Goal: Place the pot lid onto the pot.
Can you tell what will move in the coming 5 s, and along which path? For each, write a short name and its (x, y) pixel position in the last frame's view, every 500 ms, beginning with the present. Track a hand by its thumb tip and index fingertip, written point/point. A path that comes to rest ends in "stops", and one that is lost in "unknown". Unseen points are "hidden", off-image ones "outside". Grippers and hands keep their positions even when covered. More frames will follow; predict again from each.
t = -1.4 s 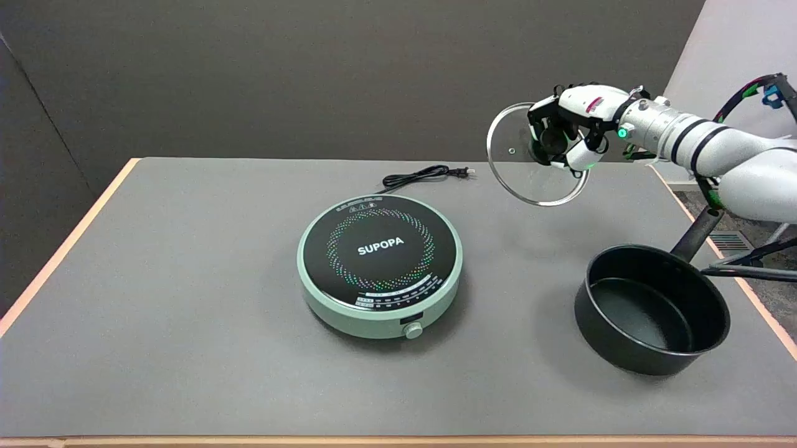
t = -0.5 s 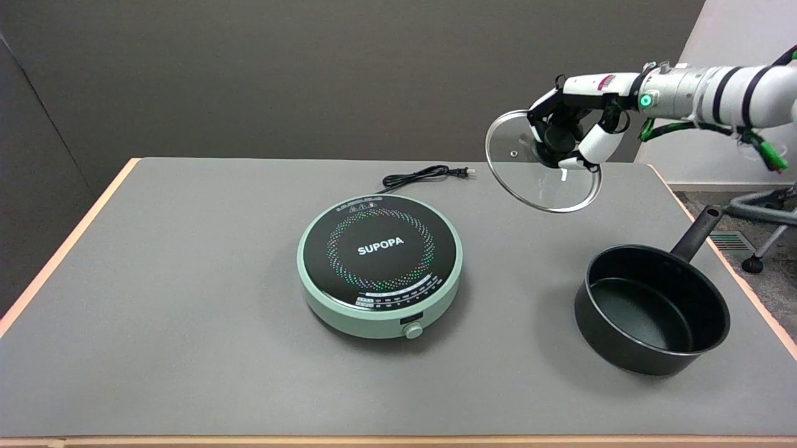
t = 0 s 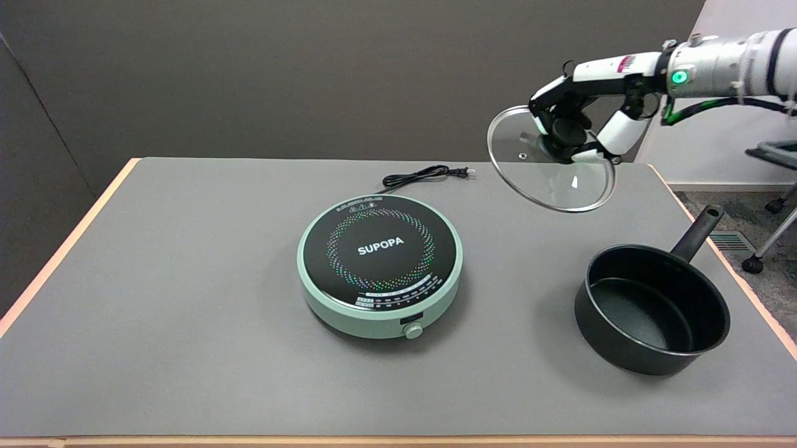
glass pot lid with black knob: (550, 159) (585, 190) (620, 222) (649, 249) (658, 260) (658, 268) (644, 269) (636, 275) (646, 283) (665, 269) (671, 255)
white and black robot hand: (574, 157)/(543, 129) (607, 188)/(575, 161) (641, 219)/(606, 192) (669, 246)/(633, 218) (677, 256)/(641, 228) (677, 264)/(641, 235) (664, 265)/(628, 236) (656, 271)/(619, 243) (665, 275)/(625, 253) (682, 263)/(645, 239) (689, 249)/(653, 225)

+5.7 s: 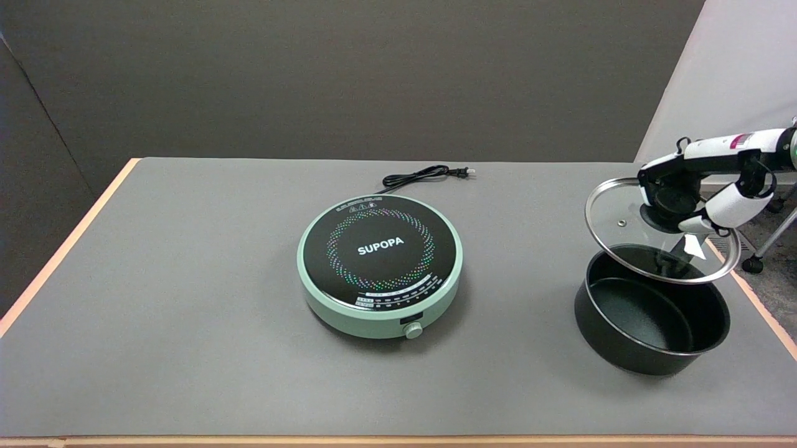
glass pot lid with black knob: (663, 230) (653, 220) (649, 225) (644, 223) (635, 222) (629, 223) (642, 225) (668, 241) (675, 266) (673, 295) (677, 305)
white and black robot hand: (681, 227)/(648, 203) (673, 217)/(639, 192) (670, 220)/(636, 195) (666, 220)/(633, 195) (657, 219)/(624, 195) (649, 220)/(617, 196) (661, 223)/(630, 199) (685, 238)/(655, 214) (691, 262)/(659, 237) (689, 289)/(655, 265) (694, 299)/(659, 274)

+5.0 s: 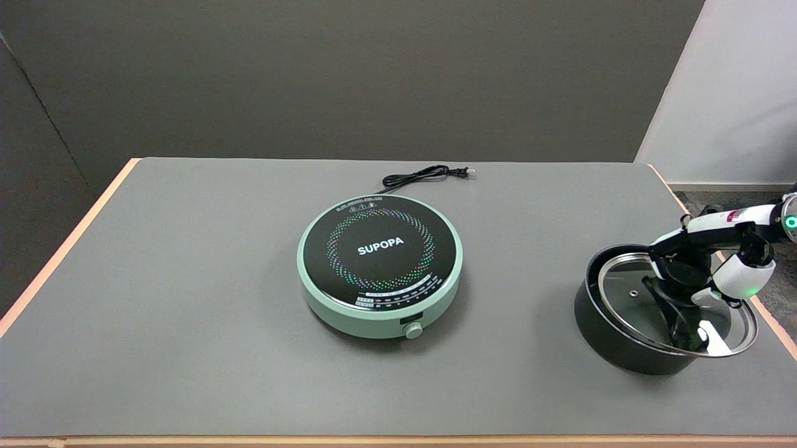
glass pot lid with black knob: (677, 305) (667, 292) (662, 294) stops
white and black robot hand: (694, 299)/(659, 274) (686, 285)/(651, 261) (680, 287)/(645, 263) (680, 291)/(645, 266) (681, 294)/(648, 270) (681, 293)/(648, 269) (681, 293)/(649, 268) (681, 293)/(649, 268) (679, 294)/(650, 265) (676, 295)/(647, 252) (672, 297)/(645, 239)

